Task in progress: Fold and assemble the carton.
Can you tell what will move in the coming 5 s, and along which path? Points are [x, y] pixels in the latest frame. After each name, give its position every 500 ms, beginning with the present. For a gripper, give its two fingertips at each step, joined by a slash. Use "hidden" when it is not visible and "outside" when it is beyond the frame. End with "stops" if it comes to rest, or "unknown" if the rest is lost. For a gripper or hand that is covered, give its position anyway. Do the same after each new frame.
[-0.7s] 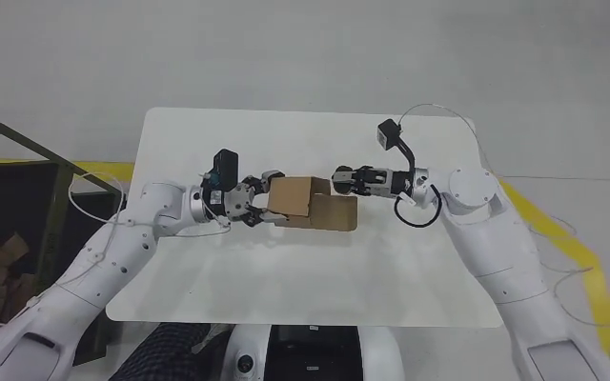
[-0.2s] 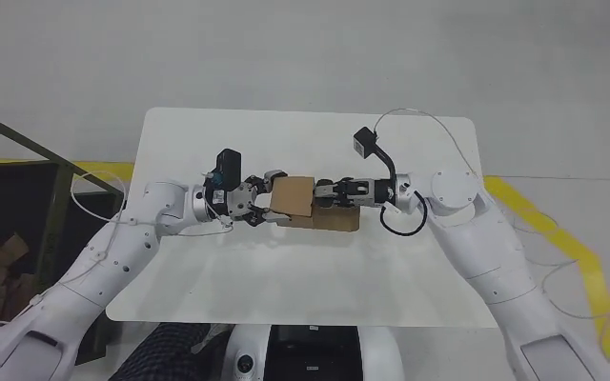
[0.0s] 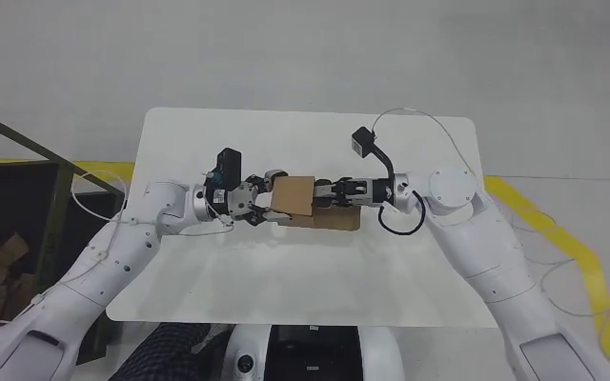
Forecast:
robot's left gripper: [288, 177]/[291, 219] [283, 174]/[286, 215] [277, 170]/[281, 213] [287, 181]/[290, 223] stops
robot's right gripper: [311, 192]/[311, 192] [343, 179]/[343, 179] [346, 203]/[346, 203] [329, 199]/[329, 199] [328, 197]/[328, 198] [329, 200]/[329, 201] [325, 203]/[326, 208] [321, 206]/[323, 210] [321, 205]/[323, 208] [318, 205]/[319, 206] [314, 204]/[316, 206]

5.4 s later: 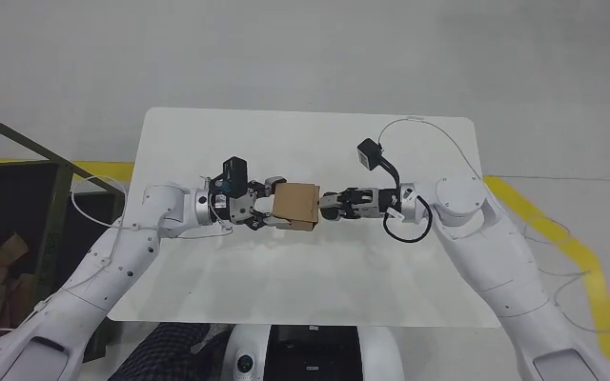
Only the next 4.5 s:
robot's left gripper: [287, 184]/[290, 224] [287, 182]/[290, 223] [286, 181]/[290, 222] [288, 182]/[291, 223] [283, 192]/[289, 227] [276, 182]/[285, 231] [251, 160]/[265, 214] [199, 141]/[222, 189] [186, 122]/[210, 164] [185, 113]/[209, 151]
robot's right gripper: [318, 202]/[319, 204] [316, 203]/[317, 203] [320, 204]/[320, 205] [313, 206]/[313, 206] [332, 197]/[332, 197] [337, 203]/[337, 203] [352, 190]/[352, 190] [396, 150]/[396, 151] [436, 125]/[436, 125] [462, 105]/[469, 110]

